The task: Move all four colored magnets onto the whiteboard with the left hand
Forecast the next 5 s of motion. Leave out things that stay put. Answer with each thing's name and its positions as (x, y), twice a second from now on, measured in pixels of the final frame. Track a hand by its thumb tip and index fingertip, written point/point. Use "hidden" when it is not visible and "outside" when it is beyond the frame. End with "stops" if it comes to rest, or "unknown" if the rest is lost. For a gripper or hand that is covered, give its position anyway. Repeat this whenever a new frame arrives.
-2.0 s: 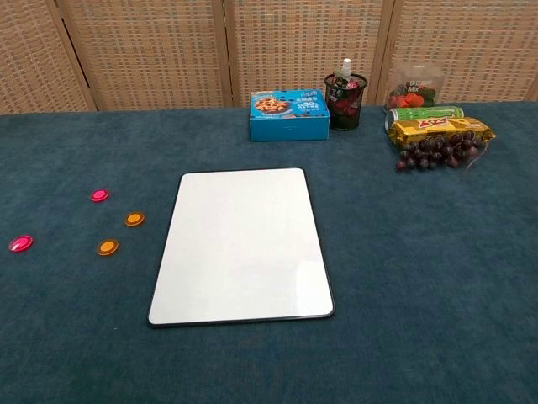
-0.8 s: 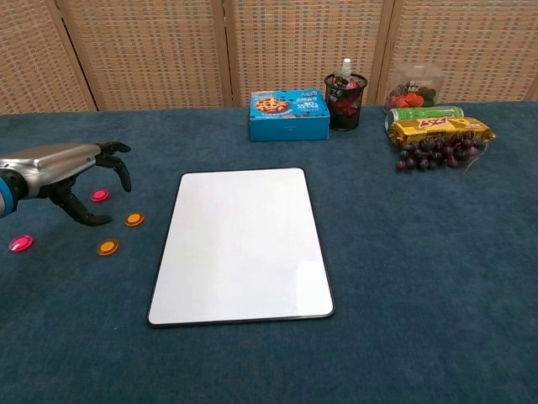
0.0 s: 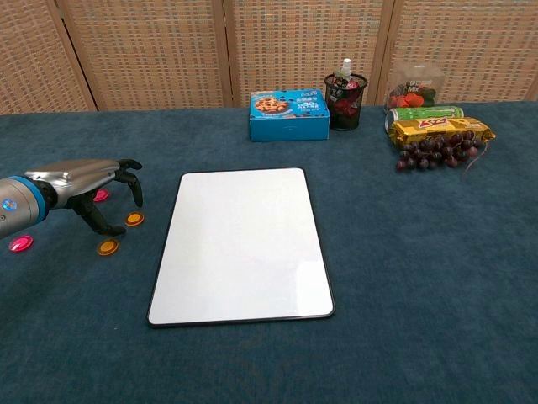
orange round magnet: (134, 219) (133, 220) (154, 198) (195, 197) (203, 202) stops
orange round magnet: (108, 247) (108, 247) (108, 247) (108, 247) (108, 247) (108, 247) (108, 247) (108, 247) (117, 239) (168, 192) (225, 182)
left robot hand: (124, 230)/(140, 205) (132, 230)/(140, 214) (152, 207)/(161, 191) (197, 206)/(202, 191) (178, 202)/(192, 177) (114, 231)/(135, 207) (96, 248)/(118, 225) (96, 257)/(113, 236) (111, 249)/(122, 231) (163, 201)/(171, 183) (221, 191)/(227, 176)

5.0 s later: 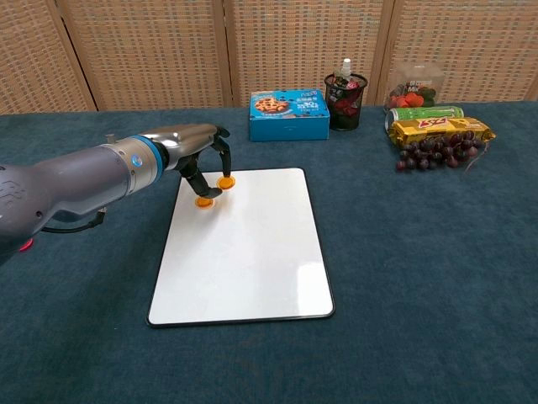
orange round magnet: (225, 182) (233, 200) stops
pink round magnet: hidden hidden (99, 195) (99, 195) (99, 195) (99, 197) (106, 196) (155, 189) (224, 203) (231, 212) (235, 219)
left robot hand: (221, 191)/(227, 176) (225, 196)/(240, 162) (165, 180)/(182, 144) (87, 189)/(108, 157) (88, 199)/(107, 176) (93, 204)/(104, 187) (104, 204)/(110, 189) (152, 198)/(161, 182) (219, 213)/(229, 196) (226, 220)/(235, 204) (225, 221)/(238, 201)

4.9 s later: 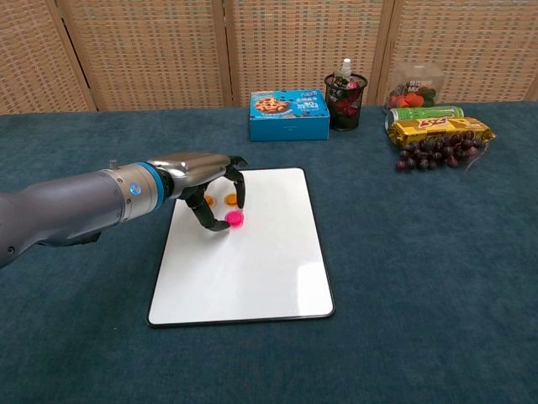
pink round magnet: hidden (21, 243) (21, 243) (21, 243) (21, 243) (20, 244) (45, 237) (112, 212) (184, 212) (195, 219) (204, 221)
left robot hand: (230, 225)/(240, 207) (208, 208)/(229, 179) (74, 221)/(100, 187) (11, 246)/(34, 220) (7, 250)/(28, 224) (11, 256)/(29, 232) (41, 247)/(50, 228) (106, 221)/(117, 204) (179, 222)/(188, 205) (190, 228)/(199, 211) (201, 230)/(207, 213)

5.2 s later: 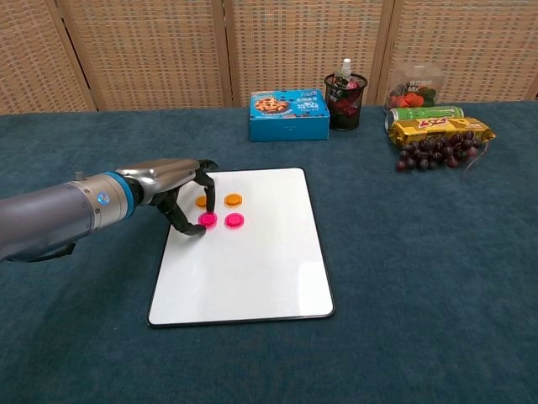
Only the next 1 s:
robot's left hand: (214, 198) (207, 200) (203, 201)

